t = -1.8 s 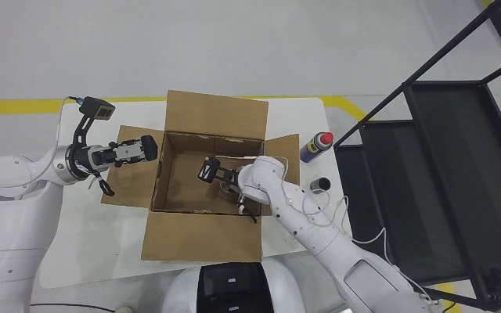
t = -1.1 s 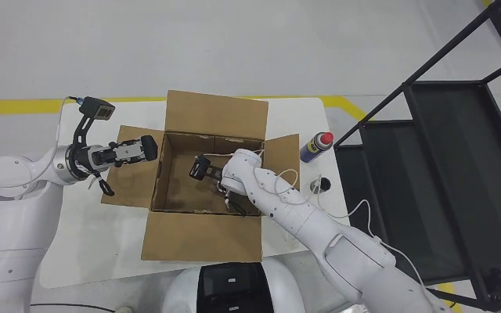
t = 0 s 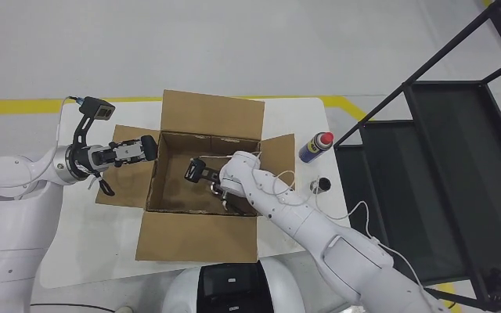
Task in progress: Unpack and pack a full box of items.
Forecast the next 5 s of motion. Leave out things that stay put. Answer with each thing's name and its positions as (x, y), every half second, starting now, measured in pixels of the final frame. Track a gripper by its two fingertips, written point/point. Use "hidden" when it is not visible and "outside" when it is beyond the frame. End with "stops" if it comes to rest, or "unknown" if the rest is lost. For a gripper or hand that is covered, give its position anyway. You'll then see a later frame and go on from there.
silver metal ring: (218, 187) (217, 187) (215, 181) (215, 181) (215, 181) (215, 181) (215, 181) (215, 181) (215, 181) (217, 177) (235, 166)
robot's right gripper: (219, 182)/(219, 182) (217, 181)/(218, 181) (216, 174)/(216, 173) (216, 174)/(216, 173) (216, 174)/(216, 173) (216, 174)/(216, 173) (216, 174)/(216, 173) (216, 174)/(216, 173) (216, 174)/(216, 173) (215, 173)/(215, 172) (244, 160)/(245, 159)

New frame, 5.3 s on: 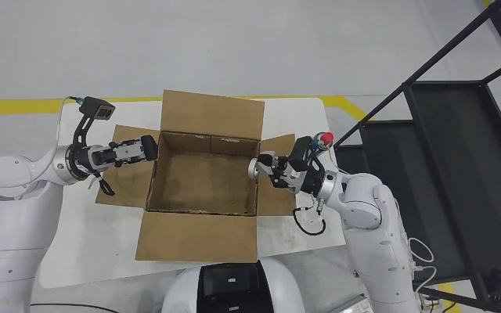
silver metal ring: (254, 168) (254, 168) (281, 185) (308, 202) (316, 209) (318, 212) (315, 211) (312, 210) (312, 210) (312, 210) (313, 205)
robot's right gripper: (254, 162)/(254, 161) (254, 162)/(254, 161) (284, 177)/(284, 177) (312, 195)/(312, 195) (321, 208)/(321, 208) (321, 209)/(321, 209) (315, 210)/(322, 206) (311, 211)/(342, 197) (308, 212)/(325, 203) (308, 212)/(320, 206) (315, 205)/(315, 205)

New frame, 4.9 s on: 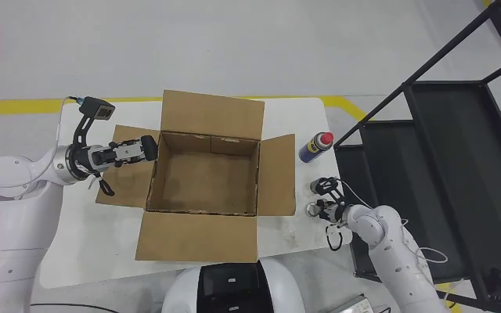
silver metal ring: (312, 209) (315, 188) (319, 167) (271, 168) (230, 171) (217, 175) (211, 164) (217, 169) stops
robot's right gripper: (315, 206)/(315, 206) (316, 199)/(316, 198) (321, 162)/(322, 162) (261, 152)/(261, 152) (232, 166)/(232, 166) (214, 179)/(224, 165) (260, 186)/(278, 145) (310, 197)/(336, 167) (312, 198)/(341, 179) (308, 193)/(336, 178) (311, 185)/(322, 179)

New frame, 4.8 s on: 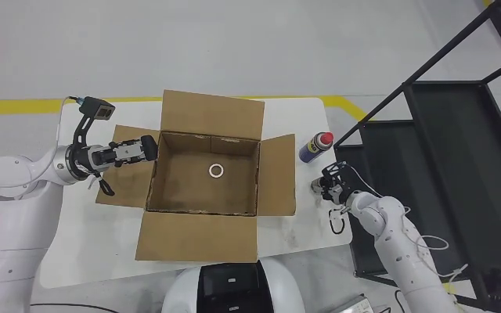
hollow metal cylinder: (321, 185) (298, 175) (275, 166) (249, 159) (213, 165) (208, 170) (198, 177) (201, 192) (204, 199) (207, 204) (207, 204)
robot's right gripper: (312, 187)/(327, 179) (316, 185)/(327, 178) (311, 159)/(325, 147) (236, 170)/(245, 154) (209, 173)/(216, 159) (203, 176)/(210, 163) (194, 185)/(211, 150) (224, 173)/(247, 129) (309, 143)/(345, 115) (316, 155)/(350, 137) (309, 158)/(341, 143)

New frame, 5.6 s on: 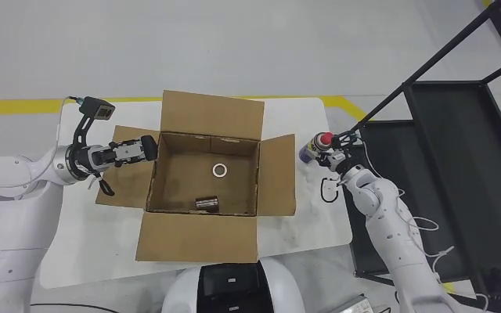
silver metal ring: (220, 171) (220, 171) (220, 171) (220, 171) (220, 171) (220, 171) hidden hidden (208, 160) stops
blue spray can with red cap: (315, 147) (297, 145) (278, 142) (260, 139) (243, 160) (225, 173) (210, 180) (206, 189) stops
robot's left gripper: (161, 146)/(139, 150) (161, 146)/(139, 150) (161, 146)/(139, 150) (161, 146)/(139, 150) (161, 146)/(139, 150) (161, 146)/(139, 150) (161, 146)/(139, 150) (161, 146)/(139, 150) (148, 137)/(133, 137) (117, 127)/(98, 114) (125, 139)/(109, 118)
robot's right gripper: (303, 150)/(334, 137) (308, 142)/(324, 135) (324, 122)/(345, 109) (253, 151)/(269, 126) (230, 177)/(240, 155) (216, 182)/(223, 160) (193, 199)/(206, 153) (188, 210)/(201, 164) (204, 201)/(220, 157) (264, 174)/(280, 141) (302, 167)/(317, 146)

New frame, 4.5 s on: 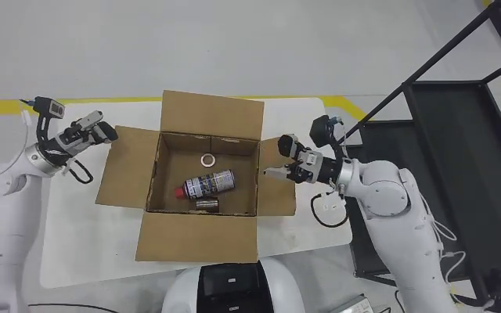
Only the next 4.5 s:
robot's left gripper: (117, 127)/(98, 114) (125, 139)/(109, 118) (114, 138)/(95, 116) (131, 125)/(93, 108) (182, 138)/(156, 118) (195, 152)/(183, 134) (196, 158)/(197, 145) (190, 147)/(183, 135) (175, 132)/(163, 120) (170, 130)/(157, 117)
robot's right gripper: (264, 174)/(280, 141) (302, 167)/(317, 146) (310, 169)/(324, 147) (309, 177)/(322, 160) (294, 197)/(298, 174) (243, 213)/(250, 183) (227, 214)/(244, 184) (252, 219)/(266, 187) (255, 262)/(268, 230) (249, 273)/(248, 244)

